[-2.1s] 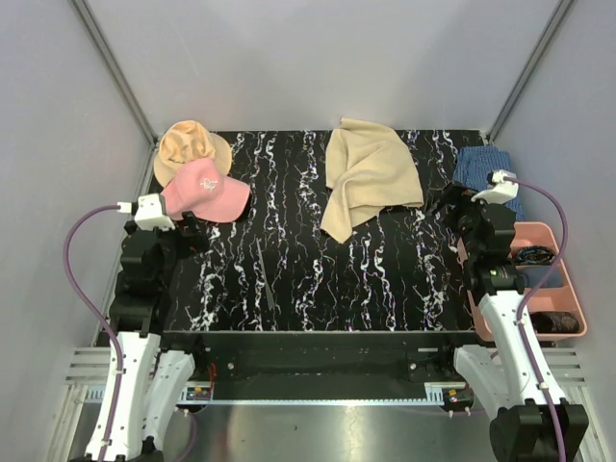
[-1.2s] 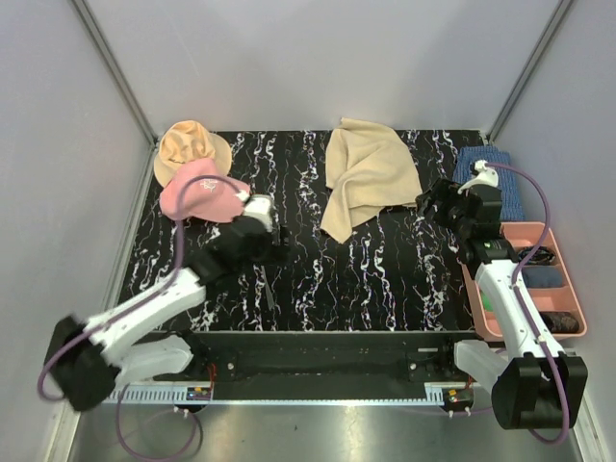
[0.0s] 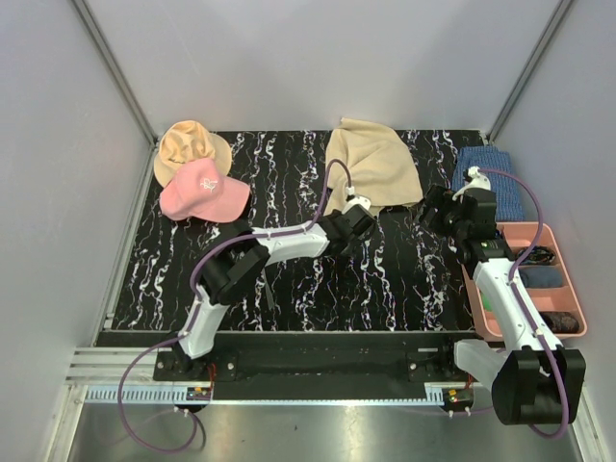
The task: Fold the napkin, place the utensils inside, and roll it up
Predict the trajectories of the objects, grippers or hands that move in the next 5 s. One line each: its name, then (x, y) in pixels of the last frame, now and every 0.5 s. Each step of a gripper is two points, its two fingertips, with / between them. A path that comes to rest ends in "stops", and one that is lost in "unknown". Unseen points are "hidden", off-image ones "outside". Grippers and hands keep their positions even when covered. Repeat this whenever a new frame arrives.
beige cloth napkin: (369, 175) (370, 174) (371, 172) (346, 184) (343, 185) (339, 185) (334, 185) (328, 188) (323, 200) stops
robot's left gripper: (333, 239)/(349, 245) (338, 234)/(342, 235) (336, 215)/(336, 215) (304, 161)/(304, 161) (295, 170)/(295, 170) (284, 174)/(284, 174) (272, 189)/(272, 189) (254, 183)/(254, 183) (247, 200)/(247, 200) stops
robot's right gripper: (412, 209)/(437, 218) (412, 210)/(437, 220) (412, 213)/(437, 222) (399, 219)/(422, 229) (355, 245)/(379, 248) (350, 236)/(370, 240) (362, 239)/(362, 239) (365, 179)/(372, 180) (364, 206)/(391, 208) (366, 237)/(392, 242) (360, 249)/(379, 254)

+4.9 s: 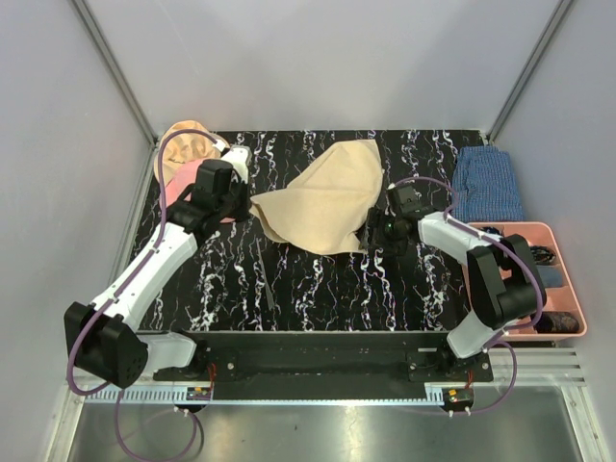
beige cloth napkin: (323, 200) (323, 200) (323, 200) (323, 200) (321, 192) (305, 185) (322, 169) (345, 135) (281, 177) (222, 222) (264, 233)
robot's left gripper: (249, 203)/(249, 203) (250, 203)/(250, 203) (249, 203)/(249, 203) (249, 203)/(249, 203) (243, 183)/(243, 183) (216, 122)/(216, 122) (244, 99)/(244, 99) (226, 99)/(226, 99) (169, 89)/(169, 89) (278, 150)/(278, 150) (337, 140)/(337, 140)
robot's right gripper: (360, 247)/(381, 253) (361, 250)/(375, 254) (358, 252)/(368, 255) (362, 253)/(362, 253) (379, 209)/(379, 209) (436, 135)/(436, 135) (432, 110)/(432, 110) (478, 86)/(478, 86) (552, 92)/(552, 92) (390, 196)/(396, 196) (385, 198)/(406, 200)

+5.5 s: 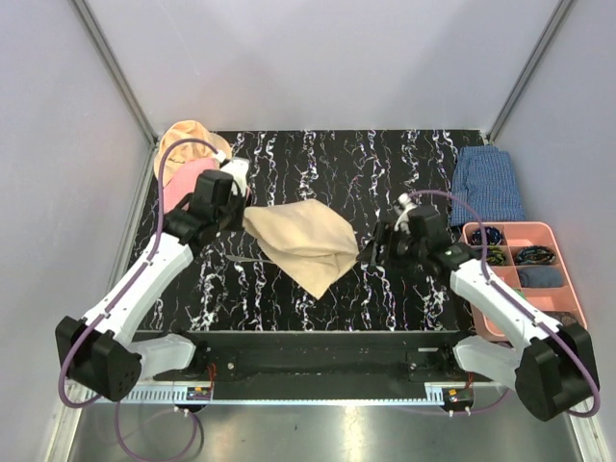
beige cloth napkin: (305, 243) (304, 243) (303, 243) (303, 243) (302, 243) (306, 239) (340, 204) (352, 145) (333, 197) (329, 219) (324, 213)
robot's left gripper: (240, 214)/(240, 214) (237, 217)/(237, 217) (239, 209)/(239, 209) (240, 209)/(240, 209) (241, 208)/(241, 208) (247, 177)/(247, 177) (243, 123)/(243, 123) (218, 102)/(218, 102) (206, 103)/(206, 103) (254, 139)/(269, 124) (243, 142)/(268, 130)
robot's right gripper: (358, 258)/(376, 261) (315, 298)/(330, 298) (304, 295)/(317, 296) (306, 291)/(317, 292) (313, 290)/(313, 290) (342, 268)/(342, 268) (419, 174)/(419, 174) (487, 129)/(487, 129) (480, 103)/(480, 103) (412, 135)/(426, 133) (380, 160)/(405, 158)

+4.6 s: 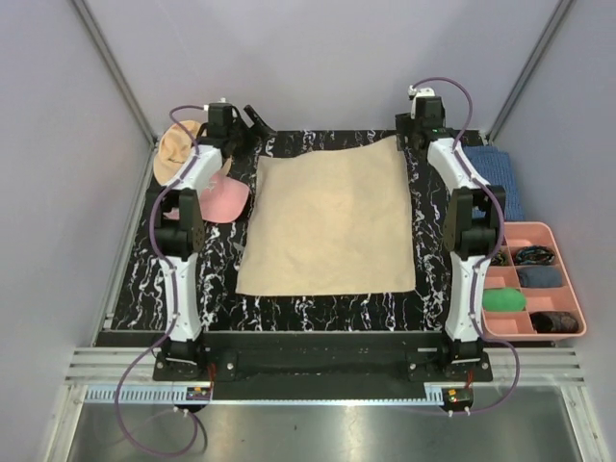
beige cloth napkin: (329, 221) (323, 212) (323, 212) (323, 212) (324, 211) (325, 209) (326, 207) (335, 199) (344, 191) (350, 186) (351, 184)
robot's left gripper: (256, 149)/(274, 132) (233, 138)/(260, 127) (170, 196)/(201, 183) (149, 195)/(180, 180) (150, 196)/(180, 180) (152, 196)/(181, 179) (154, 196)/(182, 179) (155, 195)/(183, 178) (158, 194)/(185, 177) (160, 192)/(187, 176) (163, 194)/(190, 178)
robot's right gripper: (405, 141)/(431, 138) (360, 176)/(385, 173) (259, 283)/(271, 271) (238, 296)/(248, 283) (240, 290)/(246, 281) (245, 283)/(245, 283) (275, 230)/(275, 230) (335, 176)/(335, 176) (359, 157)/(359, 157) (372, 148)/(372, 148) (375, 146)/(375, 146)

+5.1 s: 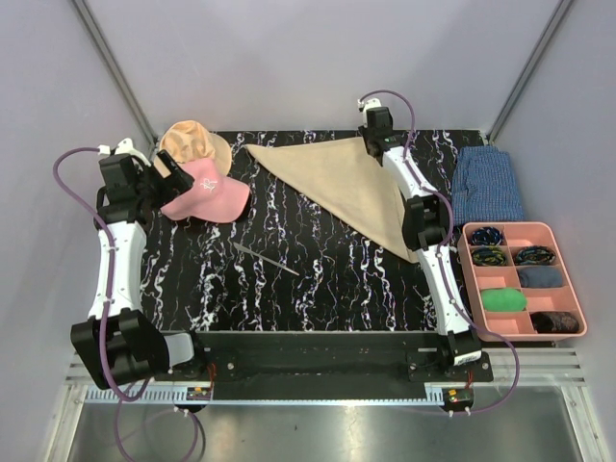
metal table knife: (266, 258) (266, 258) (266, 258) (266, 258) (265, 259) (265, 260) (265, 260) (281, 250) (302, 236) (319, 222) (324, 218)
robot's right gripper: (376, 143)/(376, 143) (379, 138)/(379, 138) (366, 143)/(389, 135) (324, 152)/(344, 142) (281, 265)/(291, 254) (271, 279)/(279, 267) (271, 273)/(277, 263) (274, 267)/(274, 267) (323, 228)/(323, 228) (332, 196)/(332, 196) (327, 227)/(330, 224)

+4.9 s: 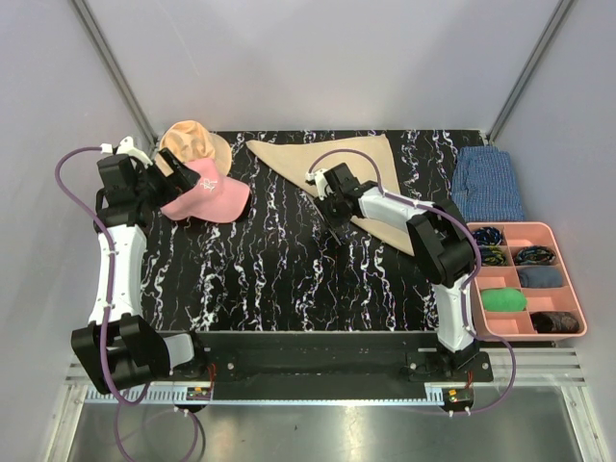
metal table knife: (324, 218) (323, 218) (317, 218) (325, 220) (325, 219) (323, 221) (321, 222) (328, 218) (336, 213) stops
robot's left gripper: (172, 190)/(197, 175) (172, 190)/(197, 175) (172, 190)/(197, 174) (172, 190)/(197, 174) (172, 190)/(197, 174) (173, 190)/(198, 174) (173, 190)/(198, 174) (173, 190)/(198, 174) (183, 190)/(208, 176) (207, 194)/(233, 182) (207, 194)/(233, 182)
robot's right gripper: (327, 226)/(331, 223) (327, 232)/(332, 228) (326, 229)/(326, 229) (330, 225)/(330, 225) (329, 227)/(330, 226) (327, 231)/(330, 229) (329, 230)/(329, 230) (336, 218)/(336, 218) (339, 217)/(343, 214) (336, 226)/(340, 222) (335, 218)/(341, 213)

